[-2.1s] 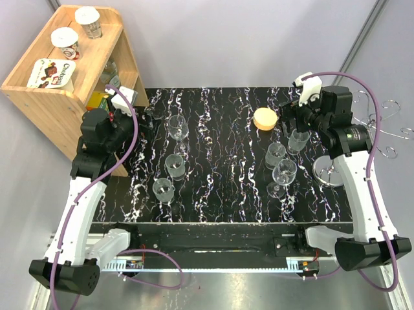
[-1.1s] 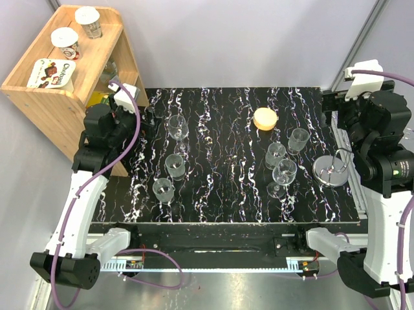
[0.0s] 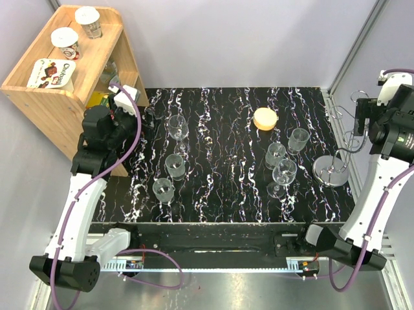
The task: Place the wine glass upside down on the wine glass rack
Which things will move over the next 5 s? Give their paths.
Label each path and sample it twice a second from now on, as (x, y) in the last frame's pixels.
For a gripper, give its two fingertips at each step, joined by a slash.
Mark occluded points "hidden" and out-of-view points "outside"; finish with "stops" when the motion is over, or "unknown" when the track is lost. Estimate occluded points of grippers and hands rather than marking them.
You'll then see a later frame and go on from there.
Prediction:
robot's left gripper: (138, 110)/(161, 119) (139, 110)/(162, 120) (139, 111)/(162, 120) (139, 111)/(162, 120) (139, 111)/(161, 120) (139, 111)/(162, 120) (152, 108)/(173, 121) (156, 109)/(176, 122) stops
robot's right gripper: (366, 126)/(402, 126) (367, 124)/(396, 121) (370, 122)/(390, 119) (369, 123)/(377, 121) (369, 122)/(376, 121) (372, 124)/(377, 123) (374, 127)/(378, 127) (373, 122)/(385, 122) (363, 126)/(380, 126) (361, 135)/(382, 134) (367, 143)/(385, 142)

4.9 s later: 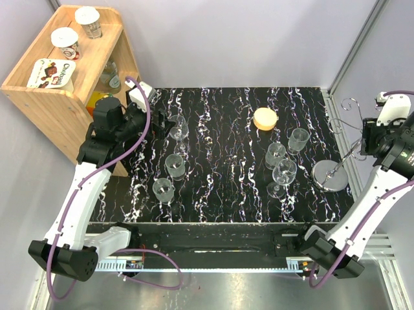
chrome wine glass rack: (354, 146) (354, 145) (353, 145) (353, 144) (355, 136) (363, 117) (368, 89) (331, 85) (267, 101) (247, 113) (239, 123)
robot's left gripper: (156, 110)/(176, 122) (155, 112)/(175, 125) (153, 112)/(174, 125) (153, 113)/(173, 126) (153, 113)/(173, 126) (153, 113)/(173, 126) (153, 114)/(174, 126) (154, 114)/(175, 126) (149, 113)/(170, 123) (136, 109)/(160, 117) (134, 109)/(158, 117)
robot's right gripper: (366, 143)/(385, 143) (368, 142)/(385, 141) (365, 145)/(372, 144) (369, 144)/(369, 144) (369, 142)/(369, 142) (381, 124)/(381, 124) (391, 88)/(391, 88) (361, 75)/(361, 75) (276, 89)/(276, 89) (258, 110)/(258, 110) (248, 114)/(248, 114)

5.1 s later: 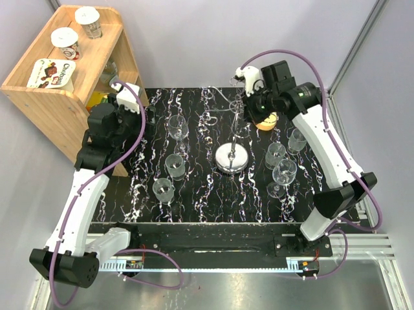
ribbed short-stem wine glass: (298, 141) (298, 141) (298, 141) (298, 141) (298, 141) (298, 141) (298, 141) (299, 136) (319, 99) (304, 76) (263, 82)
robot's left gripper: (134, 109)/(158, 117) (133, 108)/(157, 116) (133, 108)/(157, 116) (140, 114)/(162, 124) (142, 116)/(164, 127) (140, 115)/(162, 127) (140, 115)/(162, 127) (140, 115)/(163, 127) (150, 97)/(170, 112) (191, 71)/(207, 96) (224, 72)/(235, 99)
robot's right gripper: (244, 119)/(244, 119) (239, 122)/(242, 119) (237, 110)/(249, 100) (272, 109)/(291, 98) (308, 123)/(326, 119) (306, 132)/(317, 130) (303, 137)/(312, 136) (306, 137)/(307, 137) (328, 103)/(329, 103) (310, 68)/(312, 68) (269, 76)/(270, 76)

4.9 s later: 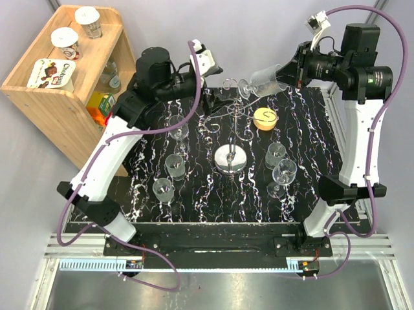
ribbed short-stem wine glass: (264, 82) (257, 79) (253, 76) (255, 75) (255, 76) (251, 81) (246, 88) (242, 94) (238, 98) (238, 97) (238, 103)
robot's left gripper: (223, 71)/(234, 99) (229, 72)/(236, 101) (229, 67)/(236, 95) (228, 67)/(234, 95) (233, 71)/(239, 97) (237, 78)/(240, 94) (236, 84)/(239, 99) (229, 88)/(234, 104) (226, 92)/(230, 108) (227, 88)/(232, 103) (232, 91)/(235, 105)
robot's right gripper: (271, 77)/(272, 77) (261, 75)/(262, 74) (255, 74)/(255, 74) (257, 73)/(256, 73) (256, 73)/(255, 73) (254, 74)/(254, 74) (252, 84)/(253, 83) (252, 97)/(254, 96) (254, 106)/(259, 104) (262, 105)/(272, 96) (255, 104)/(266, 85)

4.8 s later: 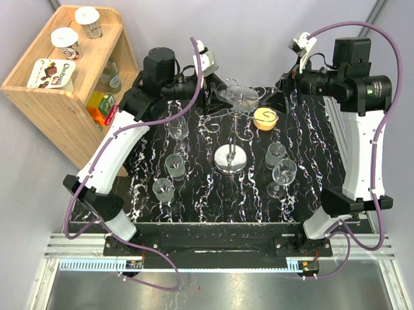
ribbed short-stem wine glass: (239, 99) (237, 107) (238, 107) (240, 105) (242, 102) (242, 101) (241, 101) (240, 102) (241, 105) (244, 105) (247, 105)
robot's left gripper: (229, 89)/(233, 104) (233, 94)/(236, 109) (237, 93)/(239, 106) (241, 86)/(243, 99) (244, 85)/(245, 98) (242, 83)/(243, 95) (240, 83)/(240, 95) (238, 82)/(238, 94) (230, 73)/(230, 94) (220, 77)/(222, 99) (208, 81)/(217, 104)
robot's right gripper: (262, 102)/(275, 85) (251, 112)/(260, 91) (248, 130)/(253, 109) (242, 120)/(248, 98) (237, 120)/(242, 98) (235, 118)/(239, 98) (235, 118)/(238, 101) (236, 117)/(240, 99) (240, 119)/(247, 103) (243, 120)/(252, 105) (248, 120)/(258, 105)

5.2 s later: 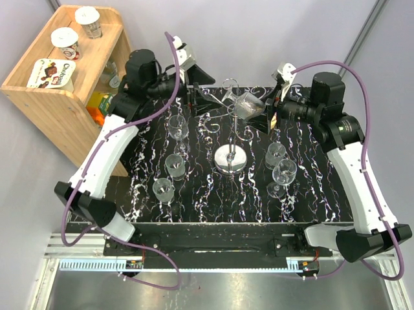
ribbed short-stem wine glass: (246, 105) (241, 107) (240, 104) (237, 107) (236, 110) (238, 110) (241, 110) (244, 110) (259, 110) (271, 112) (270, 128)
robot's left gripper: (216, 82)/(223, 104) (227, 90)/(228, 106) (228, 89)/(228, 102) (238, 84)/(239, 100) (240, 87)/(242, 103) (241, 87)/(243, 103) (239, 80)/(244, 108) (226, 79)/(233, 108) (215, 88)/(224, 116) (211, 96)/(221, 123) (210, 97)/(220, 124)
robot's right gripper: (244, 120)/(253, 105) (239, 122)/(244, 107) (238, 120)/(242, 105) (233, 125)/(236, 109) (231, 128)/(234, 112) (229, 128)/(232, 113) (230, 126)/(235, 112) (234, 128)/(241, 113) (252, 129)/(264, 114) (265, 123)/(280, 111) (264, 140)/(278, 127)

